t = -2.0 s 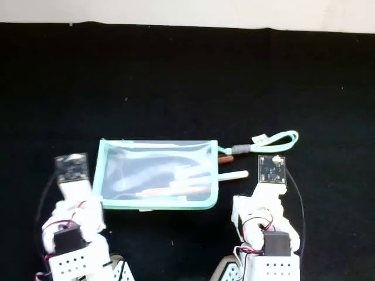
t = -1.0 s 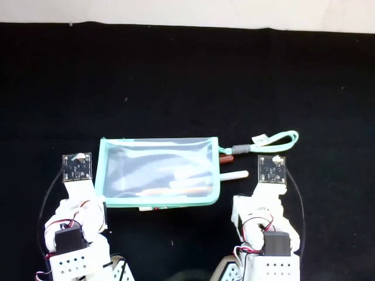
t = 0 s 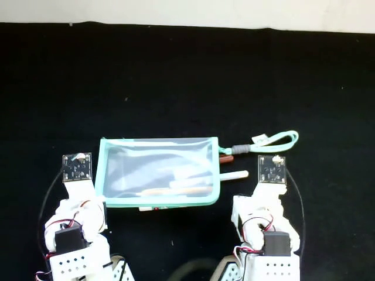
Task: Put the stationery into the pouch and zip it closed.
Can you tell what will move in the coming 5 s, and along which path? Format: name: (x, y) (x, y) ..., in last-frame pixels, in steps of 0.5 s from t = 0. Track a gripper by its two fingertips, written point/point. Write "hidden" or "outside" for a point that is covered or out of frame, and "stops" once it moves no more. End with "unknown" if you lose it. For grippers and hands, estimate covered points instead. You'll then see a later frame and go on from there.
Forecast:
left gripper: (94, 199)/(100, 198) (94, 199)/(100, 198) (85, 177)/(91, 176) (90, 166)/(96, 166) (88, 151)/(94, 151) (95, 121)/(102, 122) (109, 119)/(115, 120) (114, 129)/(141, 129) (115, 136)/(145, 139) (117, 139)/(146, 146) (118, 140)/(146, 148)
right gripper: (243, 197)/(249, 197) (243, 197)/(249, 197) (240, 171)/(246, 170) (242, 175)/(248, 174) (250, 166)/(256, 166) (257, 148)/(263, 147) (254, 148)/(264, 147) (263, 139)/(285, 140) (275, 136)/(297, 139) (283, 135)/(304, 138) (282, 141)/(303, 144)

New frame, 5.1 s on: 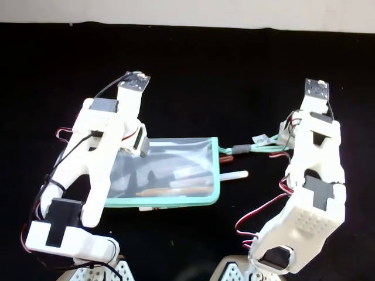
mint-trimmed mesh pouch: (158, 172) (158, 172) (158, 172) (158, 172) (158, 172) (159, 172) (159, 172) (159, 172) (162, 170) (170, 166) (179, 176)
green and white glue stick: (163, 203) (163, 203) (163, 203) (163, 203) (163, 203) (163, 203) (163, 203) (163, 203) (163, 203) (163, 203) (167, 209)
left gripper: (118, 140)/(146, 148) (118, 140)/(146, 148) (118, 140)/(146, 148) (118, 140)/(146, 148) (118, 140)/(146, 148) (118, 140)/(146, 148) (118, 140)/(146, 148) (118, 139)/(147, 146) (119, 134)/(148, 142) (124, 133)/(153, 142) (126, 155)/(148, 170)
right gripper: (281, 144)/(302, 146) (282, 142)/(304, 146) (281, 142)/(303, 147) (280, 147)/(300, 151) (281, 146)/(300, 151) (282, 142)/(300, 145) (293, 136)/(301, 138) (290, 112)/(296, 113) (268, 77)/(275, 75) (248, 45)/(256, 42) (210, 11)/(220, 6)

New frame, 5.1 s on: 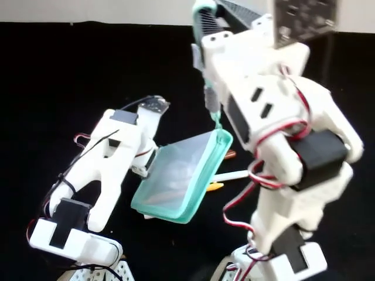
mint-trimmed mesh pouch: (180, 177) (174, 169) (168, 159) (167, 165) (151, 164) (151, 165) (151, 171) (152, 174) (156, 170) (159, 184) (159, 180)
left gripper: (126, 158)/(147, 174) (125, 160)/(143, 175) (117, 160)/(135, 174) (76, 150)/(103, 151) (51, 118)/(80, 115) (62, 88)/(93, 84) (77, 85)/(109, 84) (92, 90)/(126, 93) (107, 100)/(140, 107) (117, 116)/(149, 127) (111, 132)/(139, 144)
right gripper: (204, 6)/(214, 1) (181, 0)/(191, 0) (154, 4)/(164, 3) (101, 26)/(110, 18) (91, 43)/(99, 33) (99, 48)/(107, 37) (106, 49)/(113, 35) (114, 48)/(120, 31) (115, 44)/(122, 28) (110, 42)/(117, 26) (107, 28)/(115, 18)

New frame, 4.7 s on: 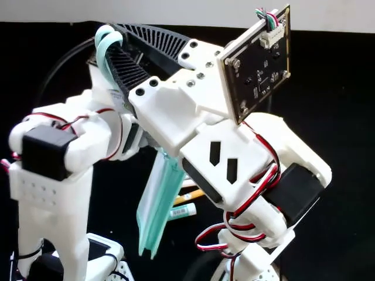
mint-trimmed mesh pouch: (162, 193) (157, 171) (152, 149) (160, 151) (168, 152) (152, 142) (144, 143) (140, 146) (137, 149) (134, 153) (132, 156)
green and white glue stick: (172, 214) (172, 214) (172, 214) (172, 215) (172, 216) (174, 224) stops
left gripper: (121, 125)/(152, 138) (104, 137)/(130, 148) (86, 149)/(108, 158) (94, 167)/(114, 179) (103, 186)/(119, 201) (107, 192)/(120, 211) (107, 193)/(120, 212) (93, 185)/(109, 201) (76, 174)/(97, 187) (59, 158)/(87, 161) (42, 141)/(78, 135)
right gripper: (108, 40)/(116, 25) (107, 20)/(115, 13) (105, 0)/(113, 0) (107, 0)/(115, 0) (109, 0)/(117, 0) (100, 0)/(109, 0) (90, 0)/(99, 0) (88, 2)/(97, 0) (87, 5)/(97, 0) (91, 18)/(100, 11) (94, 31)/(103, 22)

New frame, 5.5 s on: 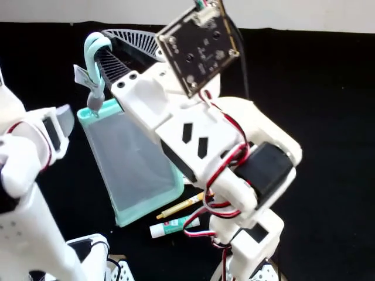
mint-trimmed mesh pouch: (130, 159) (133, 159) (136, 160) (136, 162) (128, 163) (127, 160) (97, 152) (99, 166) (100, 176) (93, 175) (94, 160)
left gripper: (25, 124)/(69, 109) (31, 122)/(77, 107) (38, 121)/(85, 107) (45, 130)/(90, 117) (52, 136)/(77, 129) (68, 127)/(77, 125) (51, 110)/(60, 109) (50, 134)/(60, 133) (48, 150)/(59, 149) (40, 149)/(50, 148) (35, 139)/(44, 138)
right gripper: (98, 44)/(105, 33) (108, 41)/(116, 29) (116, 39)/(123, 26) (115, 38)/(122, 26) (112, 40)/(119, 28) (114, 39)/(121, 27) (122, 34)/(130, 22) (127, 45)/(134, 34) (135, 49)/(142, 39) (154, 39)/(162, 31) (184, 33)/(192, 26)

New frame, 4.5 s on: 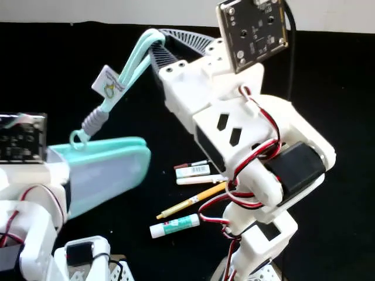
mint-trimmed mesh pouch: (93, 175) (94, 160) (96, 145) (96, 144) (97, 144) (94, 145) (88, 148) stops
left gripper: (40, 149)/(50, 148) (35, 139)/(44, 138) (30, 129)/(38, 128) (30, 129)/(38, 128) (30, 129)/(38, 128) (29, 130)/(37, 129) stops
right gripper: (154, 39)/(162, 31) (184, 33)/(192, 26) (214, 27)/(223, 21) (220, 25)/(229, 20) (226, 24)/(234, 18) (212, 57)/(225, 52) (185, 114)/(205, 109) (173, 118)/(195, 113) (165, 125)/(187, 119) (174, 147)/(192, 134) (184, 164)/(201, 152)

